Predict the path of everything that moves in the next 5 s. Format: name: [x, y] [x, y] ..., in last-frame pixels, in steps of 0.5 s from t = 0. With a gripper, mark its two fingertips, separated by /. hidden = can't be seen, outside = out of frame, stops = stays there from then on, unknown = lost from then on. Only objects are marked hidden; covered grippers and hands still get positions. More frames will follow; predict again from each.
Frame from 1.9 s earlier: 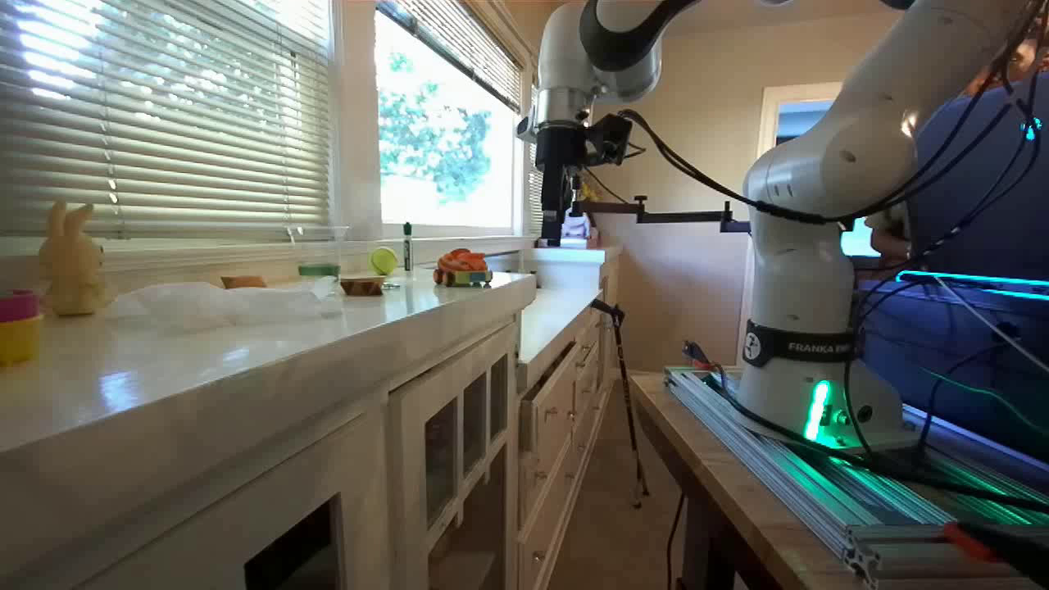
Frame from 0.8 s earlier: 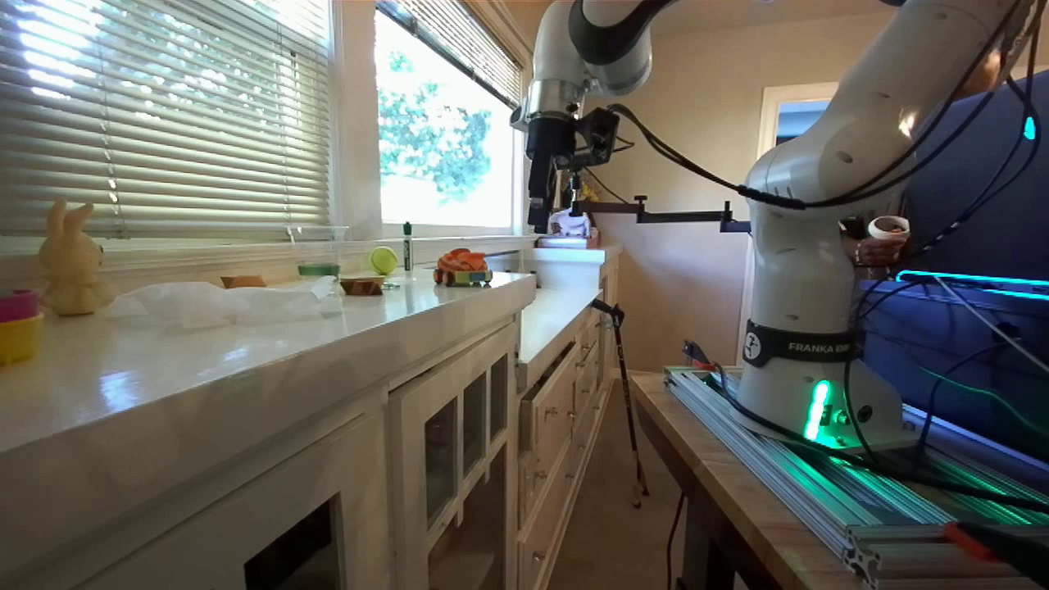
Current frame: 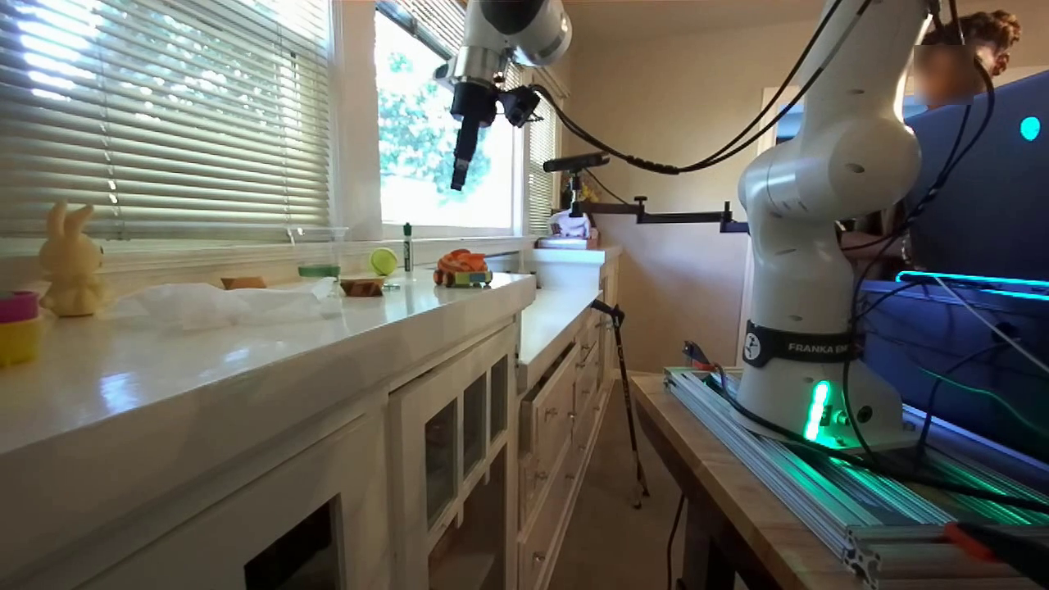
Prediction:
gripper: [457, 190]/[459, 186] [430, 188]/[433, 183] [427, 187]/[430, 183] [396, 167]/[392, 166] [383, 179]/[369, 176] [363, 191]/[342, 182] [354, 204]/[332, 195] [345, 217]/[323, 209] [342, 229]/[321, 222] [339, 235]/[322, 230] [335, 241]/[327, 239]

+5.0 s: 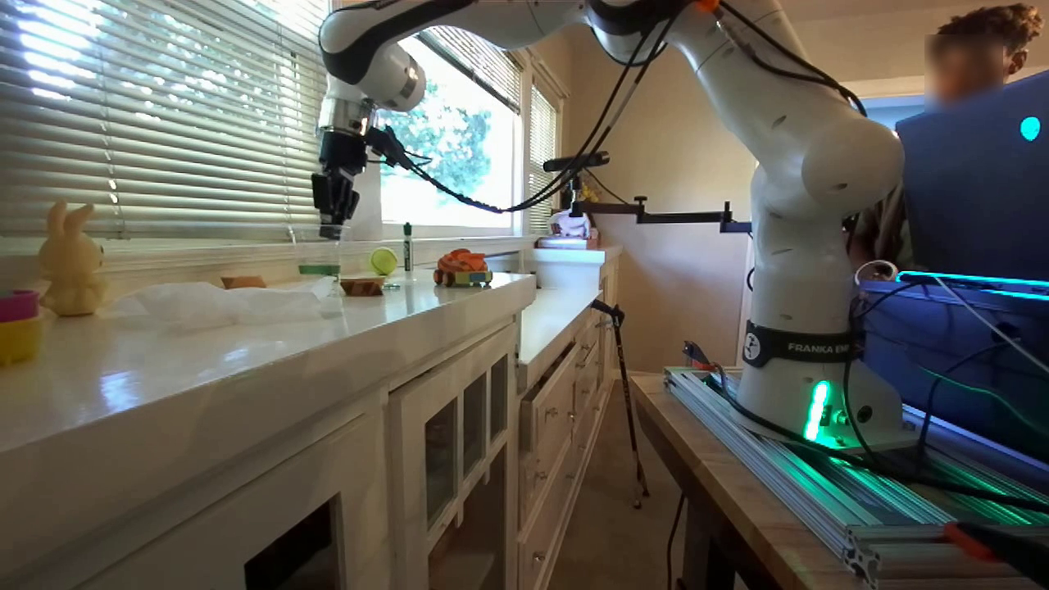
clear plastic cup: [318, 254] [320, 248] [338, 247] [358, 247] [375, 247] [370, 245] [362, 244] [352, 246] [347, 250] stops
gripper: [335, 241]/[327, 239] [330, 232]/[329, 231] [355, 220]/[354, 221] [368, 219]/[367, 219] [372, 227]/[372, 228] [368, 225]/[368, 226] [357, 225]/[356, 226] [348, 226]/[348, 227] [348, 221]/[344, 231] stops

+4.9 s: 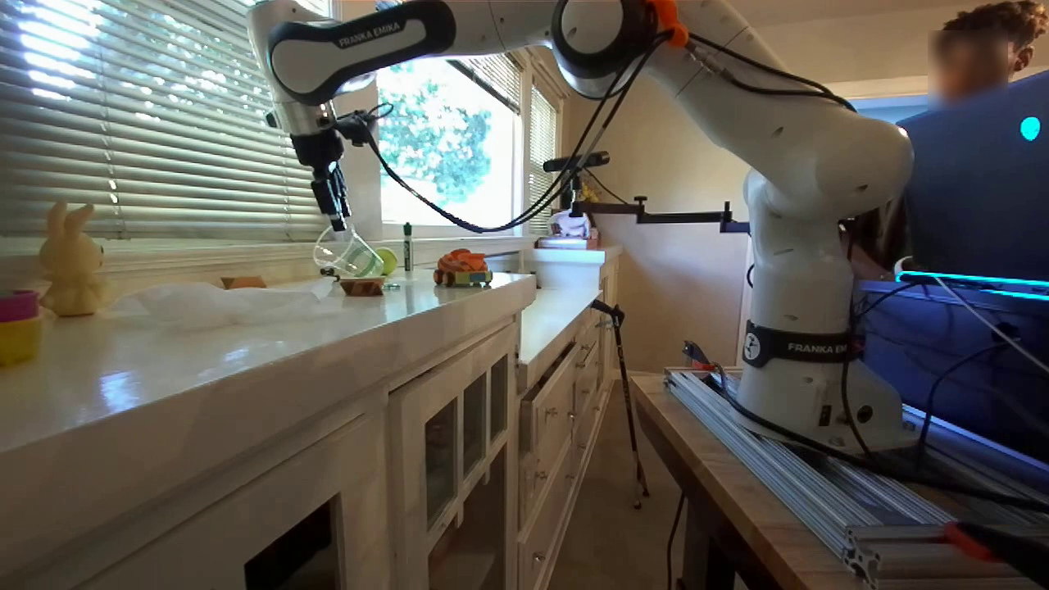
gripper: [345, 215]/[340, 229] [341, 207]/[335, 223] [338, 200]/[331, 218] [312, 162]/[312, 175] [321, 139]/[336, 144] [366, 174]/[390, 173] [372, 177]/[399, 178] [364, 186]/[395, 191] [363, 205]/[398, 211] [367, 221]/[404, 226] [365, 228]/[401, 233]

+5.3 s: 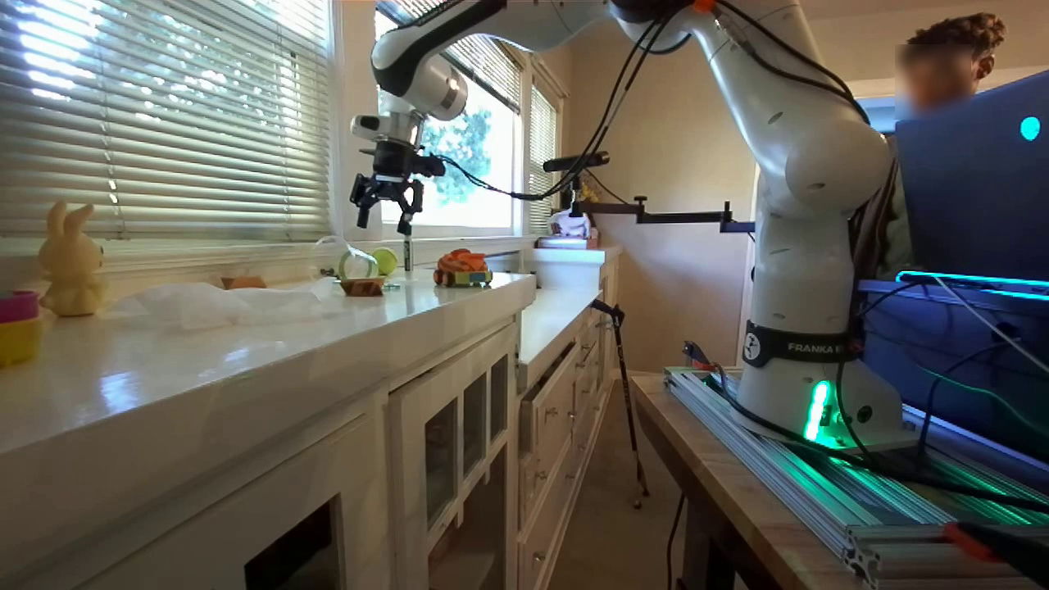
clear plastic cup: [343, 259] [343, 259] [343, 259] [343, 259] [343, 259] [343, 259] [341, 258] [338, 258] [334, 252] [340, 240] [356, 221]
gripper: [364, 229]/[401, 234] [361, 235]/[399, 241] [352, 245]/[391, 252] [346, 250]/[385, 257] [344, 256]/[383, 263] [341, 260]/[381, 266] [344, 262]/[377, 267] [351, 264]/[370, 267] [348, 256]/[364, 258] [351, 240]/[368, 240] [362, 219]/[380, 215]

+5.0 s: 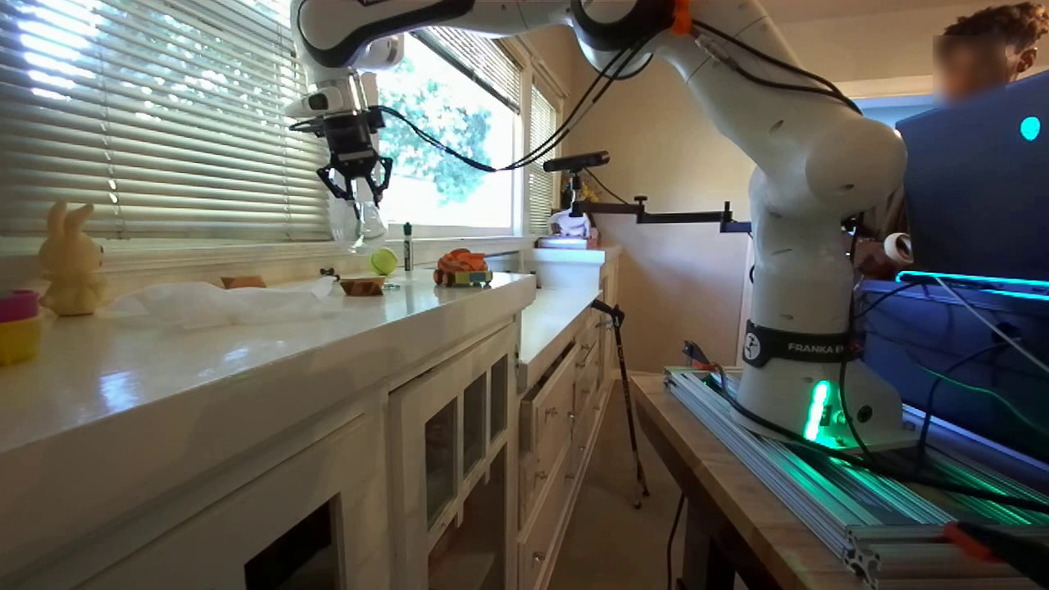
clear plastic cup: [356, 221] [365, 223] [373, 225] [370, 231] [359, 239] [355, 243] [352, 240] [348, 233] [364, 256] stops
gripper: [362, 219]/[380, 215] [376, 217]/[392, 211] [378, 213]/[392, 205] [367, 210]/[381, 204] [351, 217]/[366, 212] [349, 223]/[363, 219] [344, 231]/[360, 226] [333, 234]/[364, 224] [326, 232]/[366, 220] [295, 208]/[340, 201] [284, 176]/[332, 182]

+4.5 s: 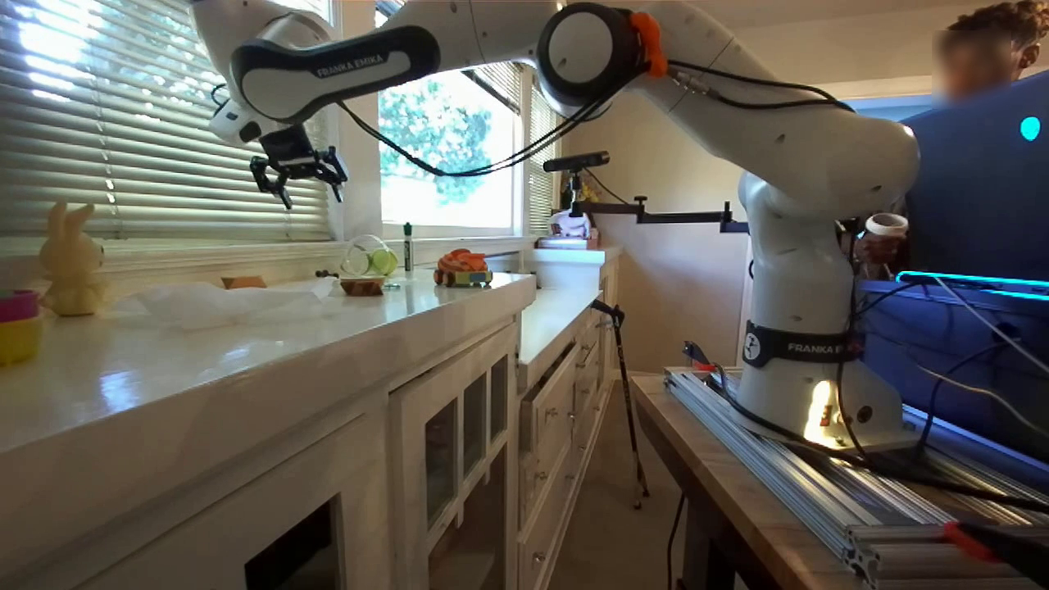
gripper: [292, 204]/[338, 198] [285, 176]/[334, 182] [320, 193]/[368, 200] [378, 207]/[422, 209] [380, 208]/[423, 209] [389, 204]/[430, 203] [376, 216]/[415, 217] [368, 221]/[405, 223] [362, 232]/[400, 234] [351, 235]/[390, 238] [341, 242]/[380, 246]

